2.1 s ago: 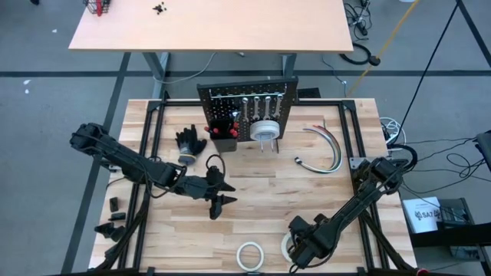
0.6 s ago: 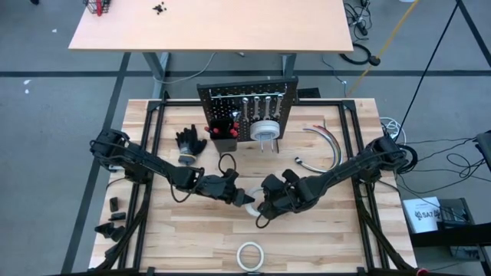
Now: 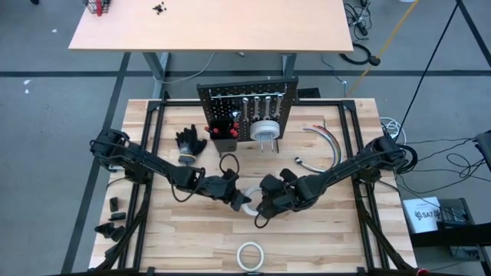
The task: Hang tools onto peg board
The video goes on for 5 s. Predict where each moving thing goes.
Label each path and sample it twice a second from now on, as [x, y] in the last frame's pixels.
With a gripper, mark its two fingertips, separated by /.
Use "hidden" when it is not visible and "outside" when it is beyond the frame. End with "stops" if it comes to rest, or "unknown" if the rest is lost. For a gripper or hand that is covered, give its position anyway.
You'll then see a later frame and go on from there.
white tape roll: [255, 201] [256, 204] [262, 204] [262, 196] [261, 193] [263, 187] [274, 177] [271, 163] [267, 152] [266, 146] [267, 143]
robot's left gripper: [249, 199]/[250, 200] [249, 201]/[250, 203] [256, 197]/[256, 200] [254, 193]/[254, 197] [255, 189]/[255, 193] [256, 186]/[256, 190] [248, 178]/[249, 189] [240, 178]/[242, 188] [238, 177]/[241, 187] [235, 183]/[239, 192] [235, 183]/[238, 193]
robot's right gripper: [262, 192]/[265, 188] [272, 201]/[274, 190] [277, 200]/[276, 190] [276, 195]/[277, 185] [276, 195]/[276, 186] [275, 189]/[275, 183] [283, 183]/[284, 179] [280, 161]/[279, 157] [275, 150]/[274, 147] [273, 140]/[273, 137] [274, 141]/[277, 131]

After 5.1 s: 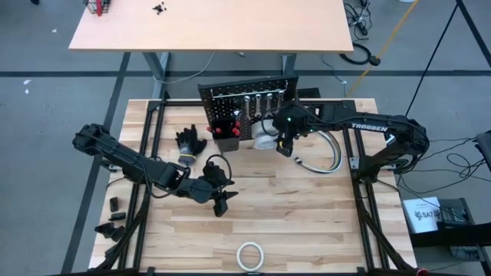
white tape roll: [250, 256] [250, 256] [250, 256] [250, 256] [250, 256] [250, 256] [249, 255] [248, 254] [247, 252] [239, 239] [235, 208]
robot's left gripper: [235, 183]/[238, 193] [234, 183]/[237, 192] [235, 186]/[238, 195] [235, 188]/[239, 198] [235, 193]/[237, 203] [238, 208]/[236, 219] [246, 223]/[246, 234] [252, 235]/[254, 246] [244, 235]/[245, 245] [241, 228]/[241, 229] [237, 192]/[237, 194]
robot's right gripper: [274, 142]/[277, 131] [269, 147]/[270, 143] [268, 139]/[268, 138] [266, 131]/[266, 131] [263, 151]/[263, 150] [265, 199]/[265, 198] [276, 239]/[277, 238] [284, 253]/[285, 252] [287, 261]/[287, 260] [273, 243]/[273, 242] [253, 224]/[256, 220]

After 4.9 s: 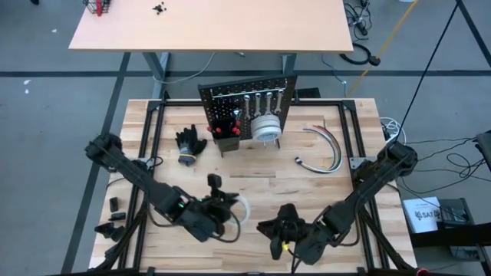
white tape roll: [236, 210] [233, 202] [237, 199] [240, 197] [243, 195] [244, 193] [245, 191] [250, 186] [258, 186] [267, 184] [265, 188]
robot's left gripper: [239, 197]/[239, 199] [235, 187]/[235, 189] [236, 182]/[237, 184] [235, 183]/[237, 191] [229, 184]/[230, 192] [217, 176]/[217, 184] [211, 166]/[213, 174] [211, 163]/[213, 171] [212, 165]/[214, 172] [212, 166]/[214, 174] [229, 188]/[229, 197]
robot's right gripper: [257, 227]/[259, 225] [238, 217]/[245, 205] [239, 209]/[242, 202] [244, 206]/[246, 203] [246, 207]/[248, 204] [246, 203]/[248, 200] [248, 202]/[249, 199] [251, 197]/[253, 194] [264, 197]/[265, 194] [277, 189]/[277, 186] [274, 192]/[273, 188]

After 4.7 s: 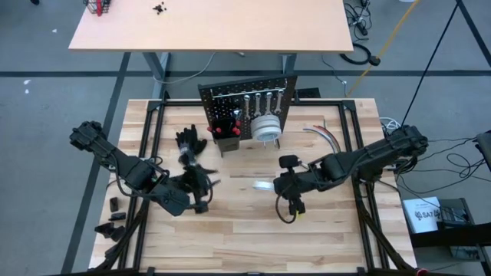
white tape roll: [268, 186] [264, 189] [261, 192] [261, 196] [261, 201] [260, 202] [257, 199] [257, 198] [256, 197] [255, 196] [257, 190]
robot's left gripper: [217, 170]/[220, 178] [234, 194]/[234, 203] [242, 198]/[241, 206] [245, 199]/[244, 207] [247, 197]/[246, 205] [246, 197]/[245, 205] [247, 194]/[247, 202] [247, 195]/[247, 199] [247, 194]/[247, 198] stops
robot's right gripper: [276, 191]/[276, 187] [273, 194]/[272, 190] [271, 196]/[270, 192] [271, 203]/[270, 198] [271, 205]/[269, 200] [271, 207]/[270, 203] [267, 206]/[266, 201] [267, 205]/[266, 201] [267, 202]/[265, 194] [267, 200]/[265, 187] [279, 179]/[278, 166]

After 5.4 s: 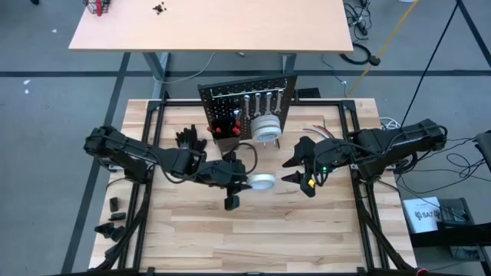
white tape roll: [261, 182] [267, 165] [268, 152] [268, 163] [272, 174] [274, 173] [275, 169] [277, 166] [274, 156] [269, 144] [268, 138]
robot's left gripper: [251, 183]/[251, 187] [257, 165]/[258, 169] [259, 153]/[260, 156] [259, 163]/[260, 166] [263, 174]/[263, 178] [264, 178]/[264, 182] [247, 177]/[249, 186] [228, 167]/[231, 178] [208, 155]/[212, 165] [212, 167]/[216, 175] [214, 170]/[218, 178]
robot's right gripper: [281, 179]/[282, 167] [284, 162]/[288, 150] [284, 157]/[289, 144] [280, 170]/[282, 157] [279, 177]/[281, 164] [280, 179]/[280, 176] [288, 174]/[288, 170] [283, 170]/[283, 167] [279, 153]/[279, 150] [274, 146]/[275, 142] [274, 141]/[274, 138]

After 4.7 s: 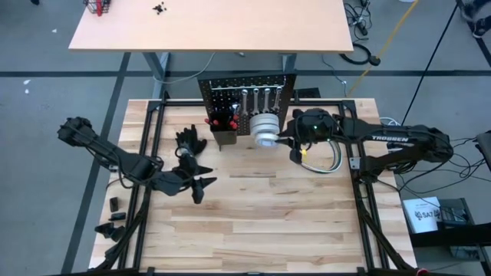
robot's left gripper: [213, 170]/[217, 178] [214, 172]/[217, 180] [212, 174]/[216, 182] [217, 175]/[220, 184] [225, 162]/[227, 172] [201, 137]/[203, 146] [187, 137]/[189, 145] [183, 141]/[185, 148] [186, 145]/[187, 152] [193, 146]/[193, 153] [194, 146]/[195, 153]
robot's right gripper: [275, 141]/[275, 138] [275, 137]/[276, 133] [275, 137]/[278, 129] [267, 137]/[267, 137] [272, 136]/[272, 136] [290, 146]/[290, 146] [297, 153]/[297, 153] [306, 159]/[306, 159] [303, 163]/[303, 163] [302, 157]/[302, 157] [301, 165]/[301, 165]

